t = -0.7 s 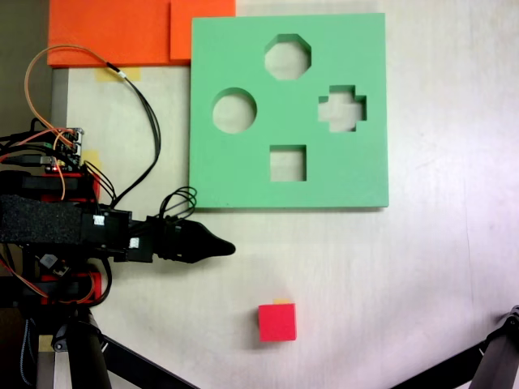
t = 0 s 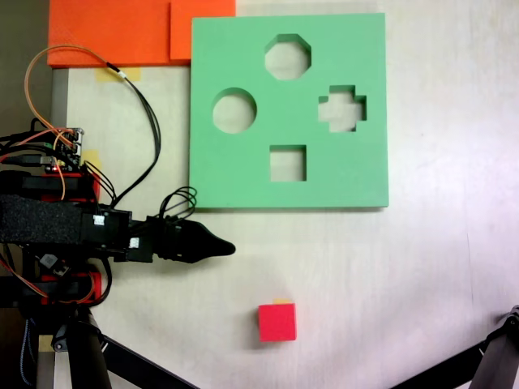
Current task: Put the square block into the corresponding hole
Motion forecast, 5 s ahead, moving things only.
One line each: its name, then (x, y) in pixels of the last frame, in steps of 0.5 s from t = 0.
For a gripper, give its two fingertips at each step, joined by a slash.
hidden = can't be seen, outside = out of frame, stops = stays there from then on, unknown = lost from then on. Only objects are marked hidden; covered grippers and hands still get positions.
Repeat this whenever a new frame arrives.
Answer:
red square block: (277, 323) (277, 323) (277, 323) (277, 323) (277, 323) (277, 323) (278, 317) (278, 311) (273, 298) (264, 273) (277, 212)
gripper: (229, 242)/(196, 239) (228, 246)/(196, 241) (214, 275)/(189, 252) (225, 296)/(168, 243) (280, 315)/(214, 253) (298, 332)/(238, 269) (293, 335)/(240, 276) (269, 313)/(242, 282) (261, 309)/(236, 280) (253, 262)/(221, 235) (273, 190)/(235, 174)

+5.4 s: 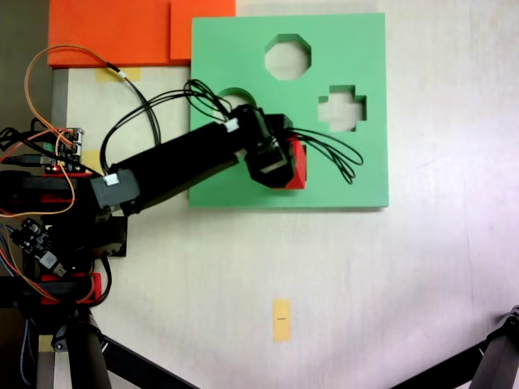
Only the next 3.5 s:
red square block: (287, 164) (288, 155) (287, 153) (287, 155) (288, 160) stops
gripper: (286, 181)/(248, 166) (288, 174)/(251, 160) (287, 172)/(251, 159) (289, 176)/(252, 162) (300, 172)/(220, 158) (264, 235)/(210, 226) (238, 234)/(202, 232) (229, 231)/(194, 232)

